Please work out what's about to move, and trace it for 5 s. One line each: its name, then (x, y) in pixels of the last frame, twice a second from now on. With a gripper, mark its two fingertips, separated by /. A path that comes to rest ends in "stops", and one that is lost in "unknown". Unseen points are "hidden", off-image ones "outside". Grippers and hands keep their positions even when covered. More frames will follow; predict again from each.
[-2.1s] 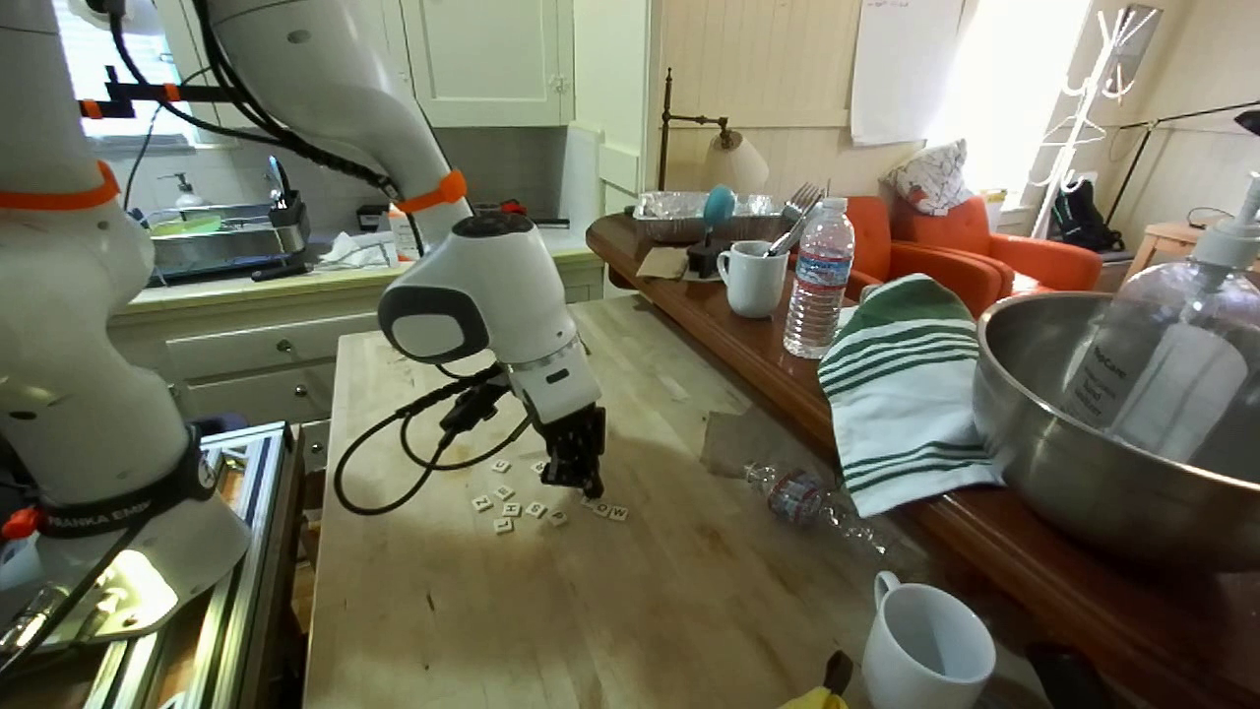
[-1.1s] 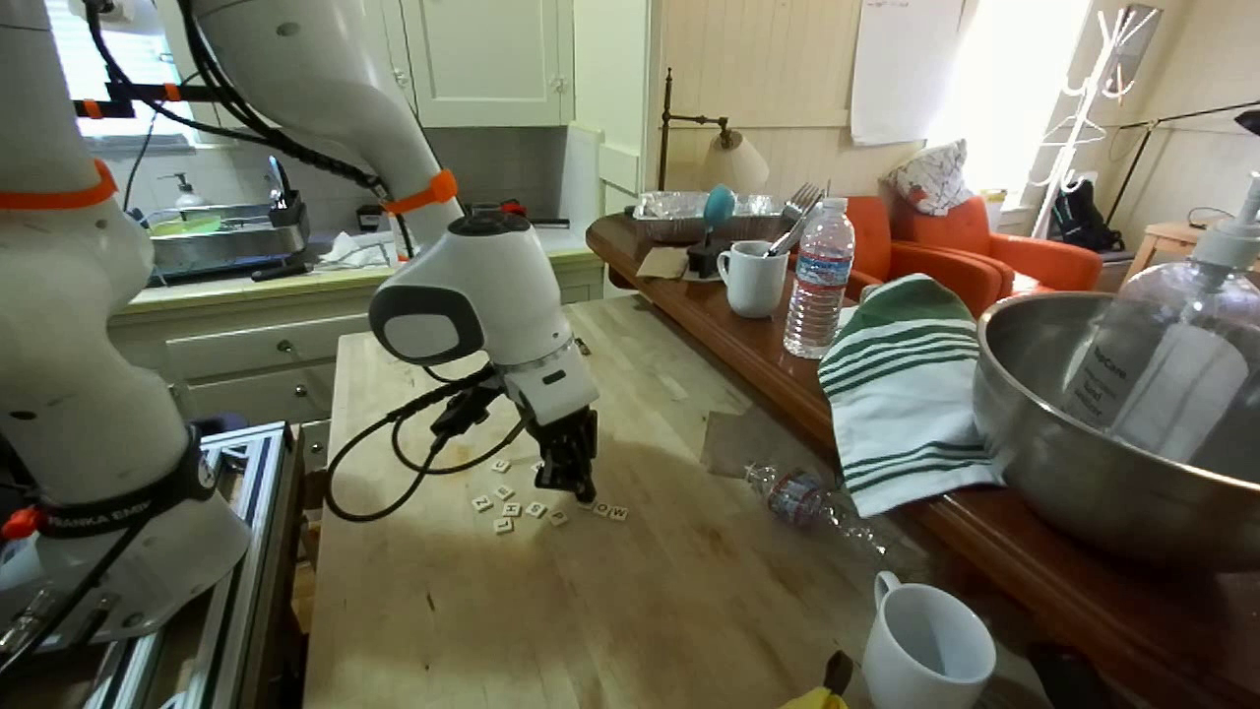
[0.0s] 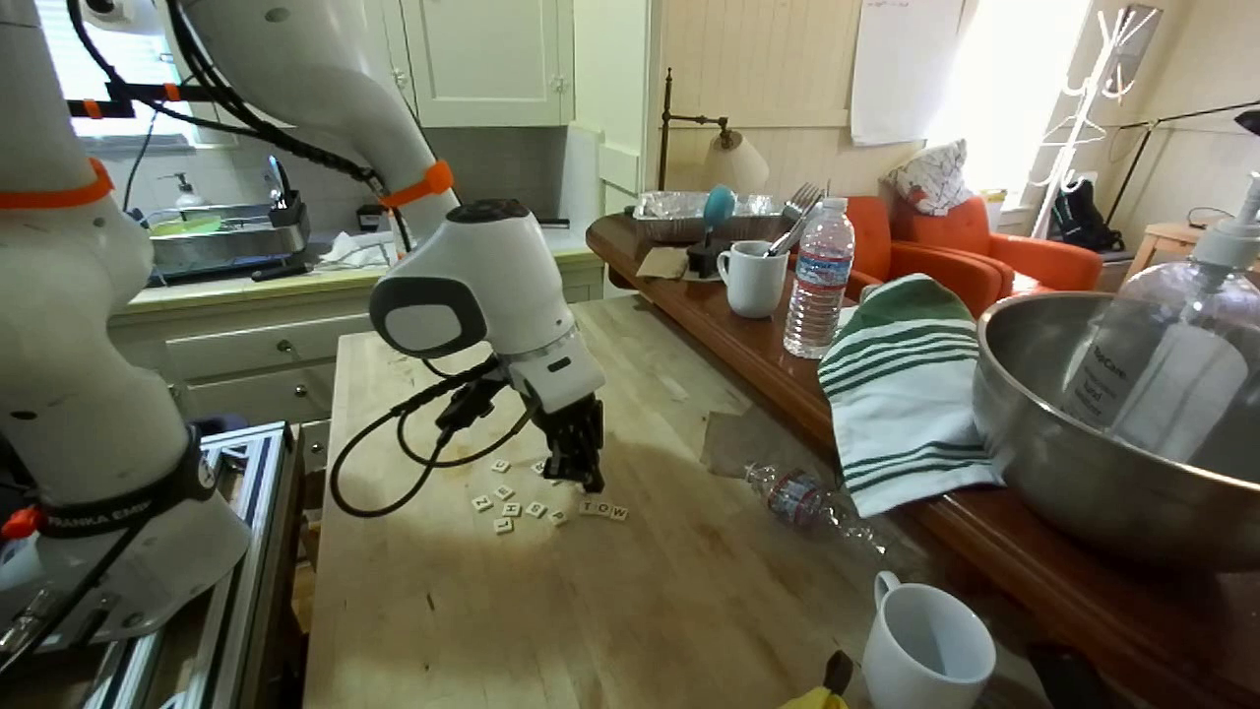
cream letter tile: (557, 516) (557, 516) (557, 516) (557, 516) (559, 514) (555, 518) (546, 521) (535, 525) stops
gripper: (595, 489)/(595, 489) (585, 487)/(585, 486) (582, 483)/(582, 483) (585, 488)/(585, 488) (576, 504)/(577, 503) (564, 508)/(564, 507) (560, 527)/(560, 526) (548, 533)/(548, 532) (540, 518)/(540, 518) (530, 501)/(530, 501) (544, 483)/(544, 482)

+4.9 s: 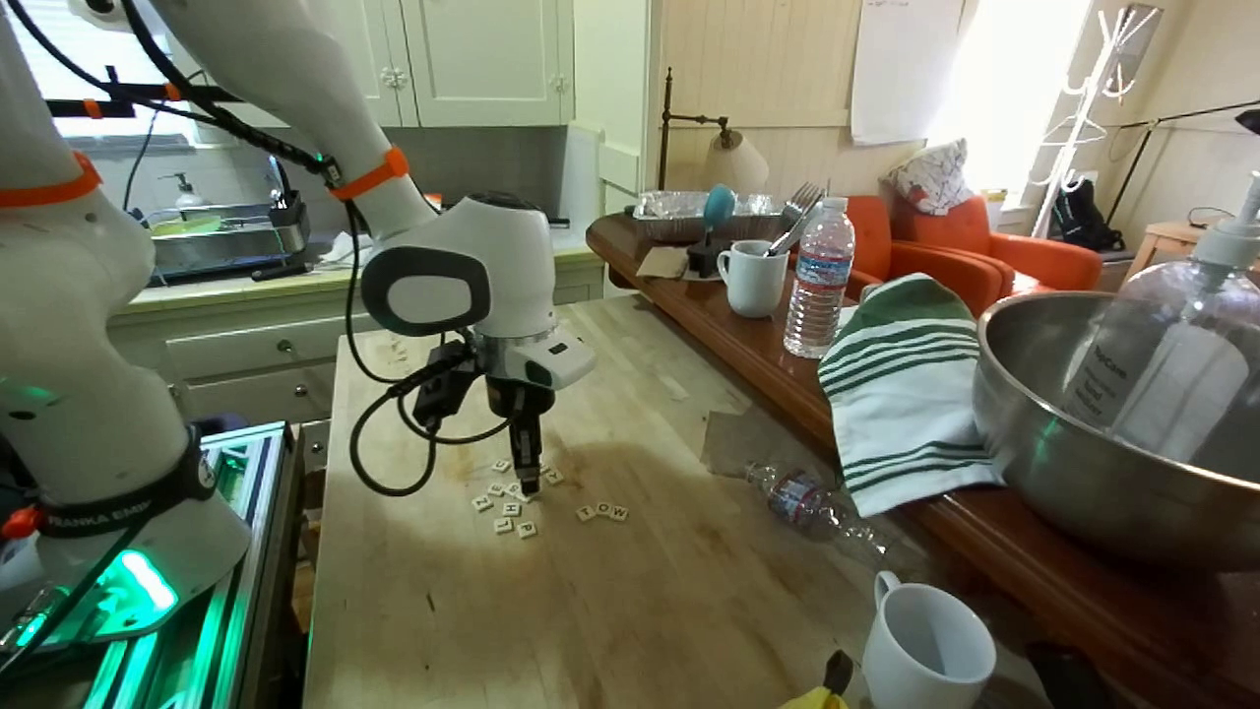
gripper: (530, 491)/(530, 490) (557, 477)/(557, 476) (560, 491)/(560, 491) (573, 500)/(573, 500) (584, 510)/(583, 510) (587, 510)/(587, 510) (583, 510)/(583, 509) (583, 501)/(583, 501) stops

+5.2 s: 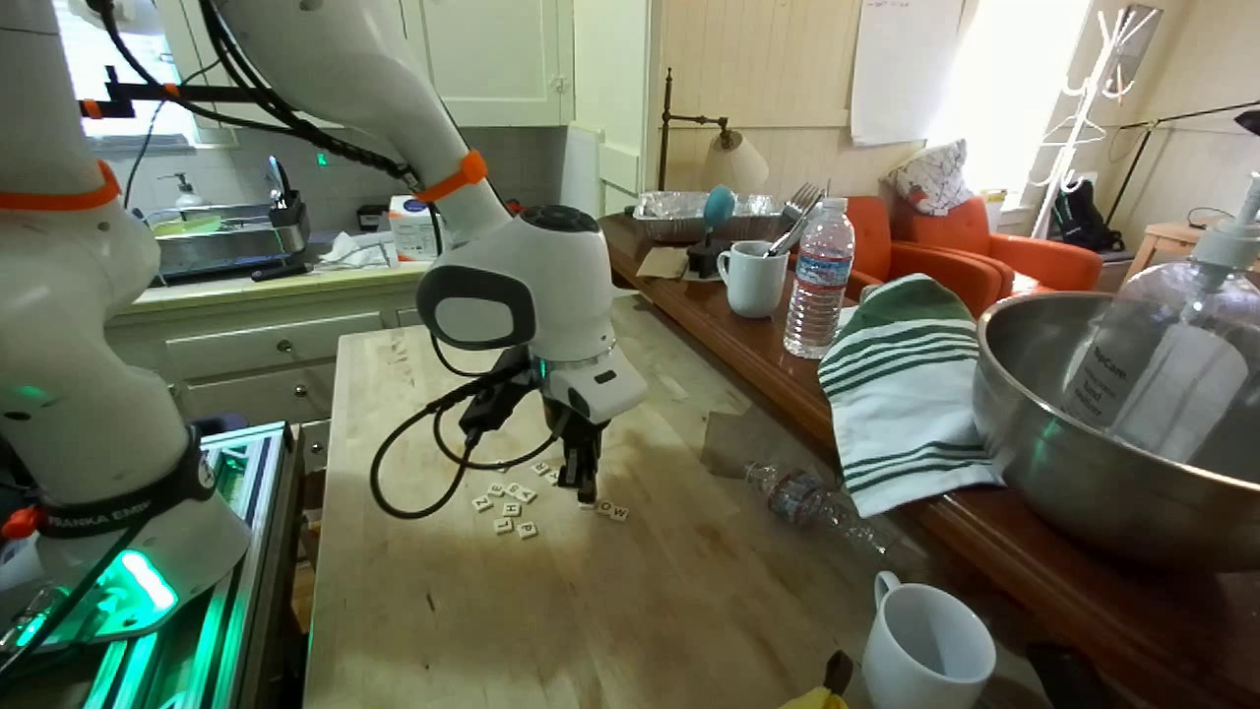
gripper: (587, 499)/(587, 499) (589, 499)/(589, 499) (590, 501)/(590, 500) (590, 501)/(591, 501) (587, 498)/(588, 498) (588, 500)/(588, 499) (587, 494)/(587, 493) (572, 488)/(571, 481) (583, 495)/(564, 465) (601, 490)/(560, 454) (611, 487)/(563, 456)

